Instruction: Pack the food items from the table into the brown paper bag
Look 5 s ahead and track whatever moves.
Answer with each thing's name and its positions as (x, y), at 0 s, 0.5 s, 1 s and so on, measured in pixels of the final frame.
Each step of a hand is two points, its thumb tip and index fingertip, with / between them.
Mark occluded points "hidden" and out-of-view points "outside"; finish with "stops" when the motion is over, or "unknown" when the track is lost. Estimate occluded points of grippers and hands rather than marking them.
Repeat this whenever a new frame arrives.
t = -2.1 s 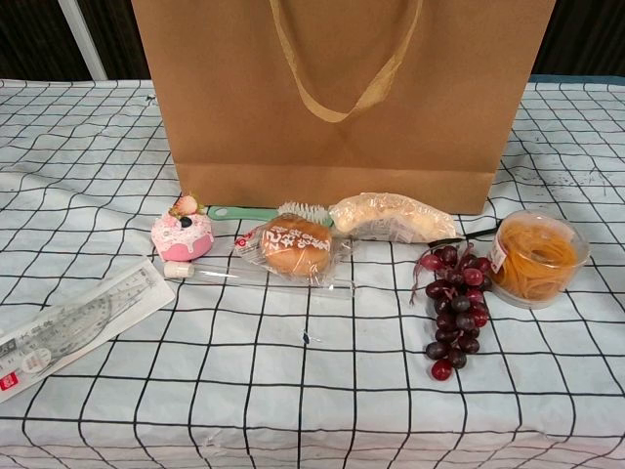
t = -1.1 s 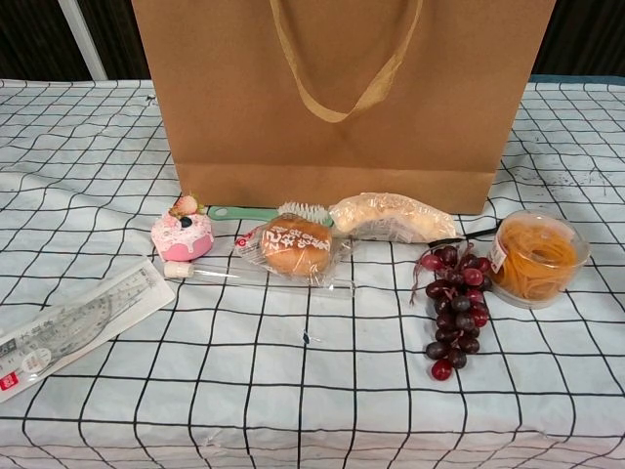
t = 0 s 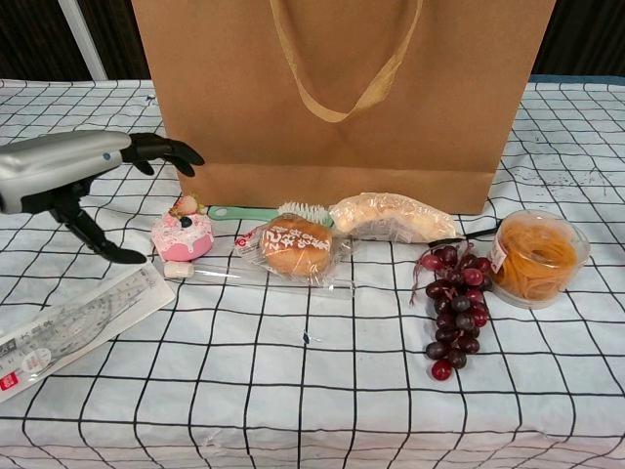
pink toy cake: (183, 232) (183, 232) (183, 232) (183, 232) (172, 222) (166, 124) hidden hidden hidden hidden hidden
left robot hand: (144, 259)/(202, 162) (174, 243)/(228, 166) (173, 258)/(227, 192) (176, 259)/(224, 204) (164, 248)/(213, 195) (155, 164)/(212, 88) outside outside outside outside (69, 226)/(147, 118)

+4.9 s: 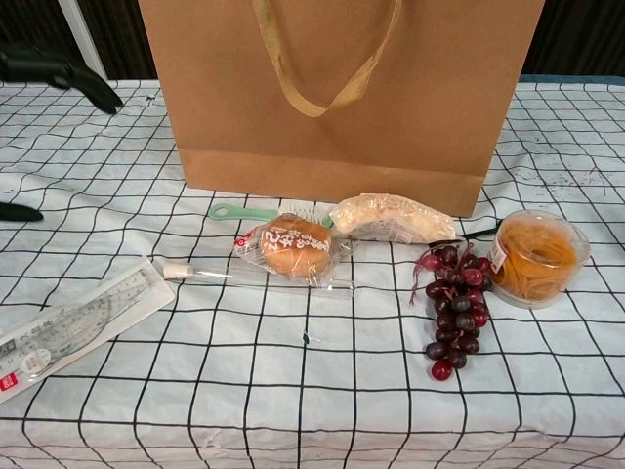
wrapped round bun: (294, 247) (294, 247) (294, 247) (294, 247) (292, 244) (282, 226) (259, 111) hidden hidden hidden hidden
left robot hand: (40, 216)/(120, 105) (184, 265)/(253, 174) (235, 275)/(295, 198) (262, 279)/(322, 206) (281, 276)/(330, 220) (277, 256)/(322, 209) (257, 148)/(305, 84) outside outside outside outside

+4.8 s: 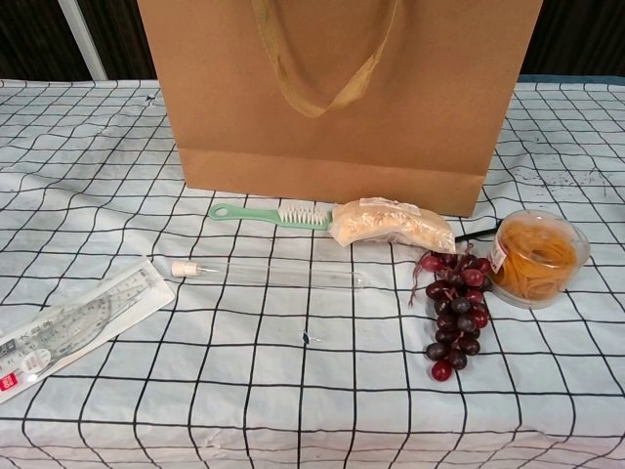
wrapped pale bread: (392, 223) (392, 223) (392, 223) (392, 223) (392, 223) (390, 224) (390, 226) (392, 214) (418, 148) (457, 76) hidden
right robot hand: outside outside outside (508, 248)/(452, 141) (421, 254)/(379, 158) (396, 255)/(360, 174) (379, 246)/(352, 192) (370, 218)/(355, 184) (391, 141)/(389, 96) (429, 64)/(437, 5) outside

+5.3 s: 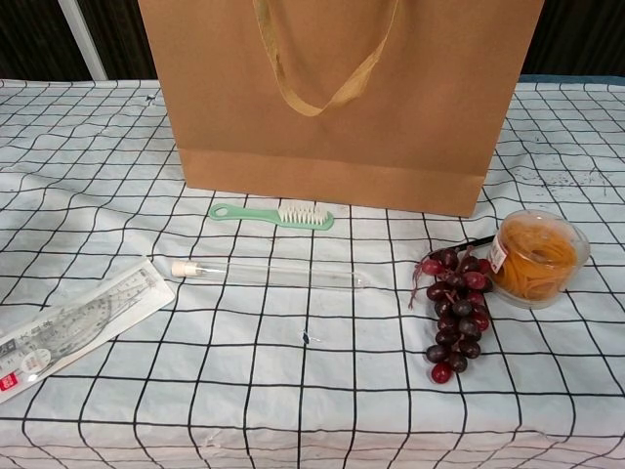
clear tub of orange strips: (536, 259) (536, 259) (536, 259) (536, 259) (536, 259) (536, 259) (536, 259) (534, 256) (534, 243) (536, 226) hidden
right robot hand: outside outside outside outside outside outside (589, 258)/(535, 158) (552, 279)/(495, 184) (539, 268)/(493, 186) (540, 248)/(504, 183) outside

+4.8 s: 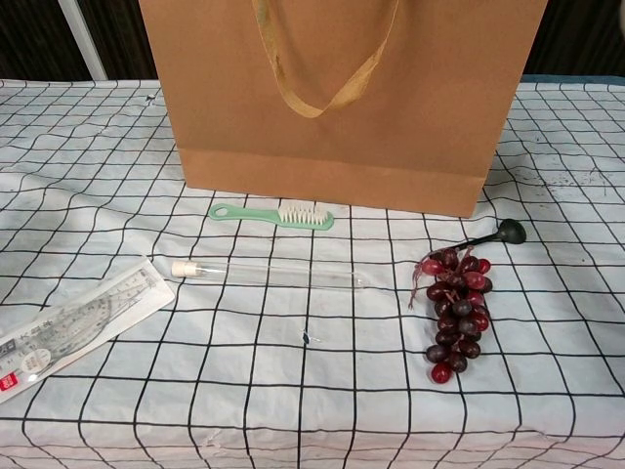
right robot hand: outside outside outside outside outside outside outside (579, 259)/(494, 154) (492, 306)/(397, 219) (479, 329)/(387, 249) (479, 335)/(395, 260)

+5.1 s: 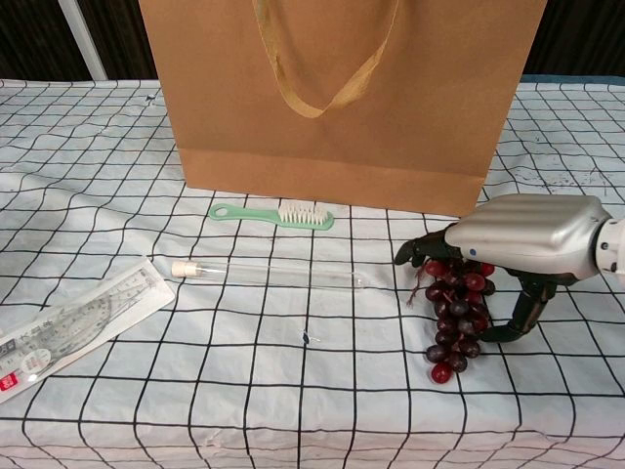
bunch of red grapes: (456, 309) (455, 312) (455, 309) (461, 284) (463, 279) (469, 235) (537, 49) hidden hidden hidden hidden
right robot hand: (479, 335)/(396, 262) (477, 329)/(417, 280) (466, 316)/(437, 291) (470, 286)/(441, 262) (468, 278)/(444, 251) (477, 237)/(453, 206) (527, 66)/(508, 5) outside outside outside outside

